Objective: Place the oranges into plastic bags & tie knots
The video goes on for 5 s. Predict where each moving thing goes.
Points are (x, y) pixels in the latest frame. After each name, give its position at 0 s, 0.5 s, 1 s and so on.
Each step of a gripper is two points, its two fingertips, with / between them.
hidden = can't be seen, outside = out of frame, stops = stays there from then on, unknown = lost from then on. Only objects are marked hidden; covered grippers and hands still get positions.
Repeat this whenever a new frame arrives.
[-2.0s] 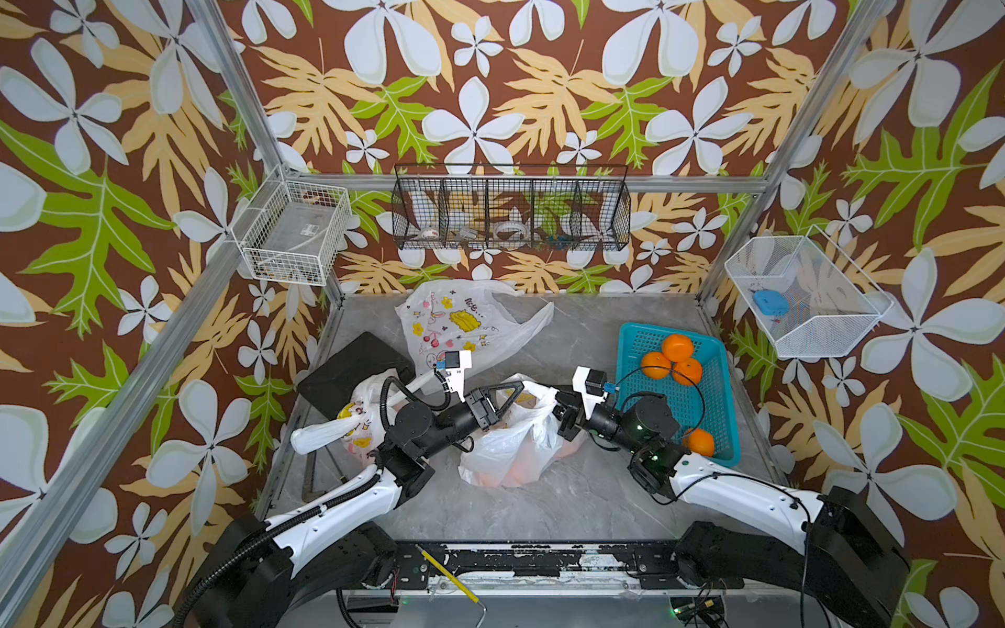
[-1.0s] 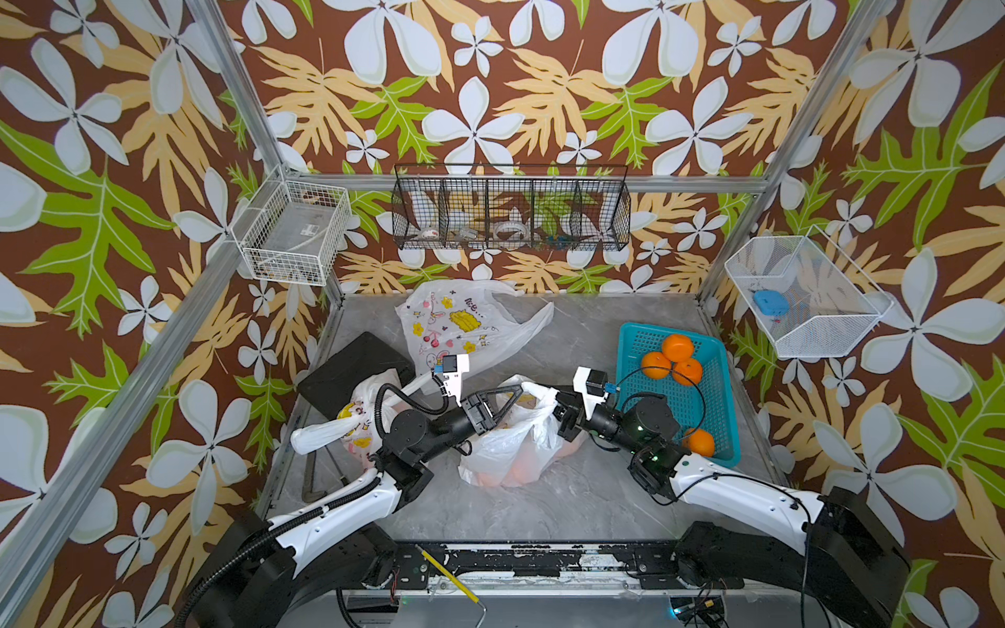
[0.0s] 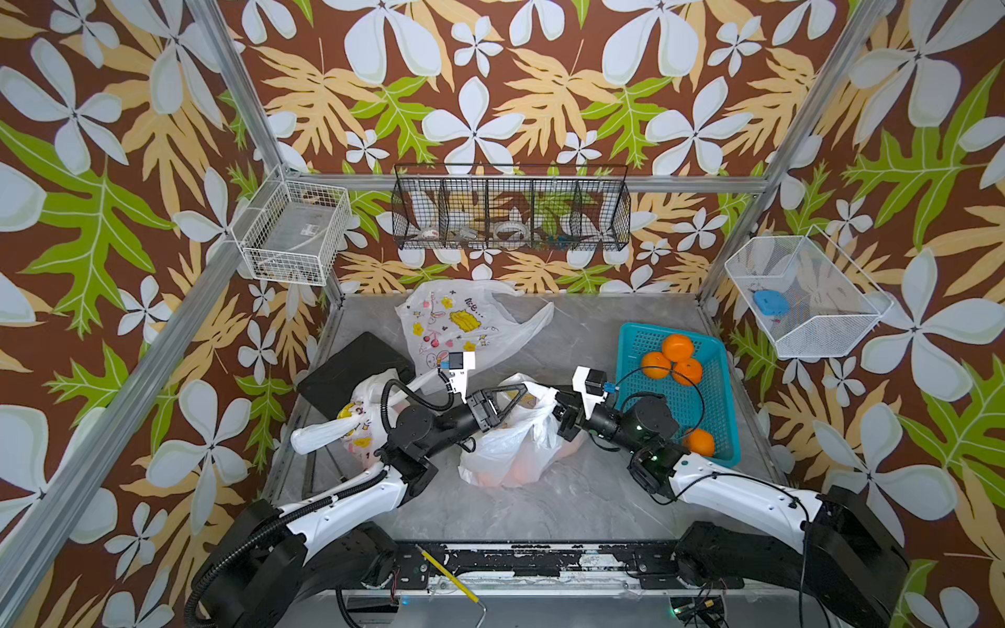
robot's left gripper: (524, 386)/(525, 386) (520, 387)/(520, 387) (521, 387)/(521, 387) (521, 387)/(521, 387) (516, 386)/(516, 386) (493, 383)/(494, 383) (489, 382)/(495, 382) (487, 387)/(496, 386) (499, 394)/(509, 393) (516, 395)/(521, 395) (509, 381)/(510, 381)
robot's right gripper: (533, 387)/(533, 386) (542, 395)/(550, 381) (565, 422)/(573, 401) (531, 449)/(540, 421) (538, 429)/(539, 428) (565, 417)/(566, 416) stops

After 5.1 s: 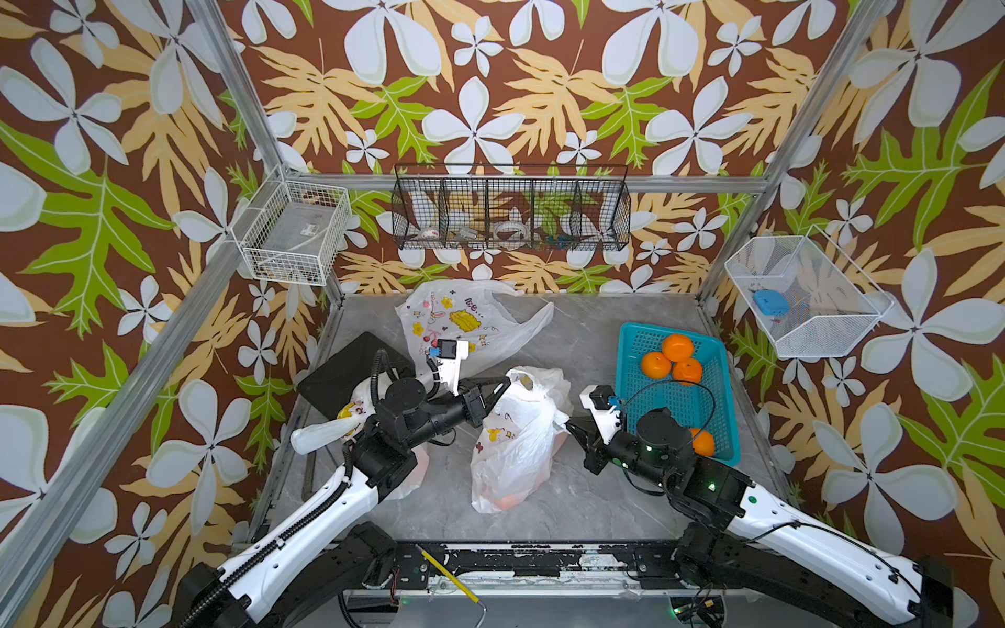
white plastic bag filled with oranges: (518, 440) (517, 440) (517, 440) (517, 441) (517, 442) (518, 443) (529, 441) (541, 425) (524, 412) (505, 413) (482, 425)
robot's left gripper: (507, 380)/(509, 380) (482, 363)/(494, 369) (491, 374)/(498, 387) (511, 387)/(514, 402) (512, 390)/(516, 412) (516, 398)/(518, 411) (510, 392)/(511, 394) (471, 378)/(472, 379) (452, 382)/(453, 383) (416, 369)/(418, 369) (363, 390)/(364, 389)
robot's right gripper: (563, 421)/(564, 420) (563, 421)/(563, 421) (564, 422)/(564, 421) (564, 423)/(565, 422) (565, 423)/(566, 422) (564, 423)/(565, 422) (580, 397)/(581, 397) (594, 375)/(595, 375) (609, 373)/(609, 373) (580, 374)/(581, 374) (522, 408)/(523, 408)

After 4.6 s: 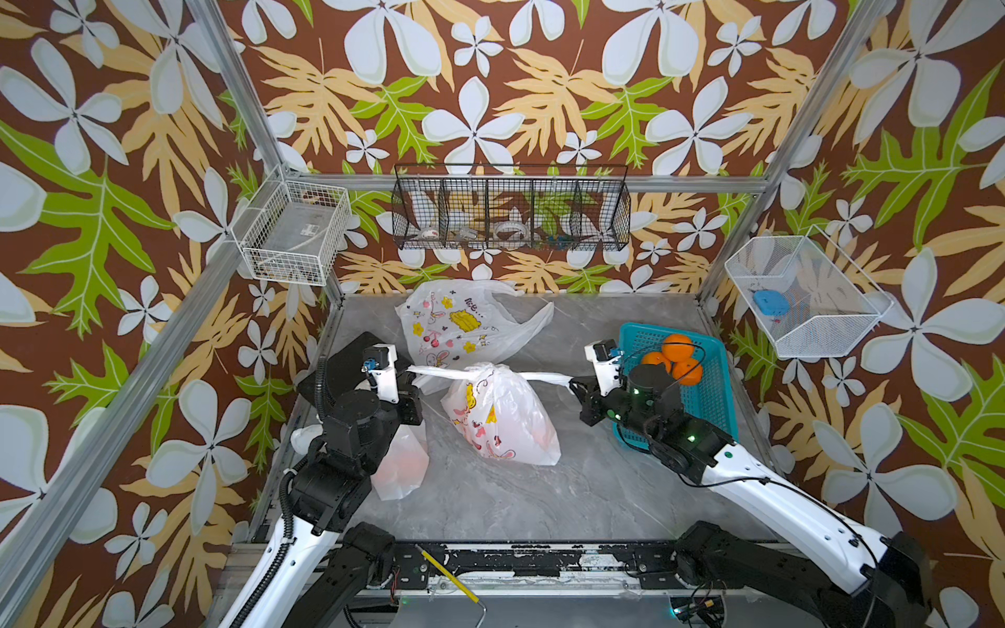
white plastic bag filled with oranges: (501, 413) (477, 428) (454, 443) (454, 443) (454, 443) (454, 443) (454, 443) (454, 443) (452, 448) (450, 456) (451, 457)
white printed plastic bag: (465, 327) (465, 327) (465, 327) (465, 327) (465, 327) (468, 330) (477, 338) (486, 345) (504, 363) (523, 382) (523, 382)
robot's left gripper: (407, 371)/(409, 371) (356, 391)/(358, 391) (330, 376)/(366, 364) (444, 313)/(484, 321) (517, 311)/(548, 324) (510, 327)/(535, 337) (516, 337)/(523, 340) (521, 351)/(523, 352) (513, 397)/(514, 399) (525, 362)/(549, 380) (547, 386)/(569, 403)
robot's right gripper: (569, 380)/(570, 380) (515, 412)/(516, 411) (544, 390)/(570, 375) (579, 376)/(612, 367) (592, 385)/(627, 377) (597, 389)/(633, 382) (598, 392)/(633, 384) (622, 381)/(658, 377) (640, 376)/(674, 376) (639, 377)/(673, 378) (636, 385)/(669, 387)

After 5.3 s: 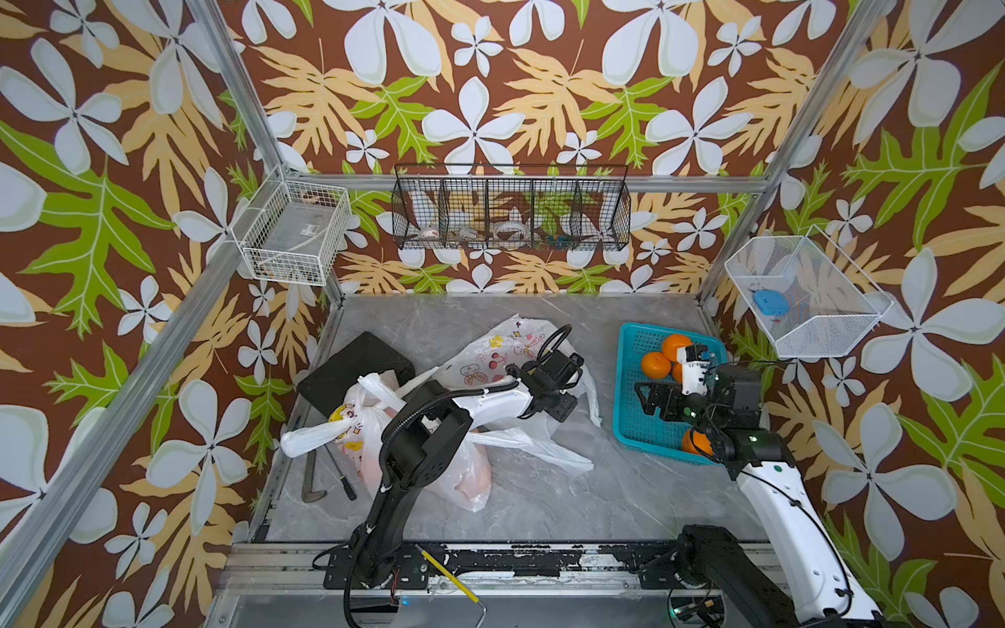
white printed plastic bag: (523, 382) (521, 382) (537, 383) (542, 385) (543, 387) (543, 388) (544, 390) (547, 391) stops
orange: (655, 364) (655, 364) (655, 364) (655, 364) (657, 364) (661, 364) (652, 367) (590, 383) (568, 390) (557, 396) (550, 399)
orange: (677, 349) (677, 349) (677, 349) (677, 349) hidden hidden hidden hidden hidden hidden (666, 385)
robot's left gripper: (548, 390)/(569, 407) (551, 396)/(552, 397) (549, 365)/(550, 365) (546, 359)/(547, 358) (548, 359)/(549, 358) (548, 360)/(550, 359) (552, 360)/(554, 359) (558, 359)/(560, 358) (562, 358)/(564, 358) (556, 360)/(557, 359) (550, 360)/(552, 359)
robot's right gripper: (636, 386)/(669, 387) (635, 388)/(668, 390) (640, 380)/(673, 388) (640, 370)/(674, 383) (638, 359)/(667, 374) (643, 366)/(663, 376) (657, 354)/(678, 356) (570, 389)/(587, 385) (555, 383)/(584, 379) (594, 359)/(631, 352) (652, 389)/(690, 401)

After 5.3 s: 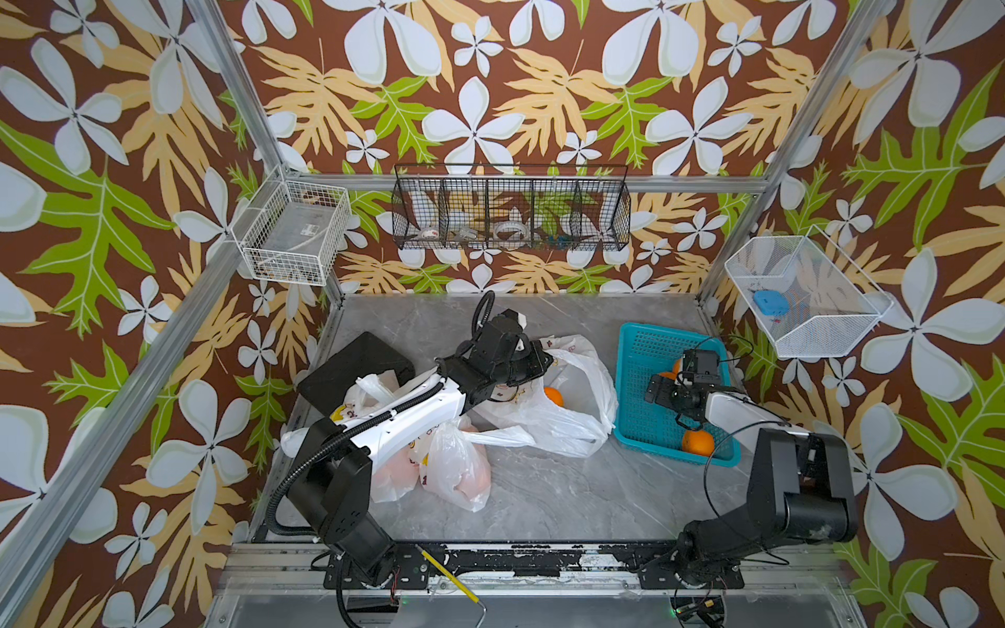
orange: (666, 385) (648, 376) (619, 374) (562, 392) (553, 389) (547, 389) (543, 389) (543, 389) (543, 389) hidden hidden
orange: (686, 372) hidden hidden (686, 372) (686, 372) hidden hidden hidden hidden hidden (558, 386)
robot's right gripper: (650, 391)/(686, 404) (656, 380)/(678, 389) (599, 375)/(622, 373) (542, 394)/(570, 389) (567, 375)/(601, 369) (648, 376)/(689, 382) (660, 374)/(699, 376) (658, 367)/(685, 369) (658, 361)/(681, 364) (576, 379)/(595, 375) (546, 389)/(567, 386)

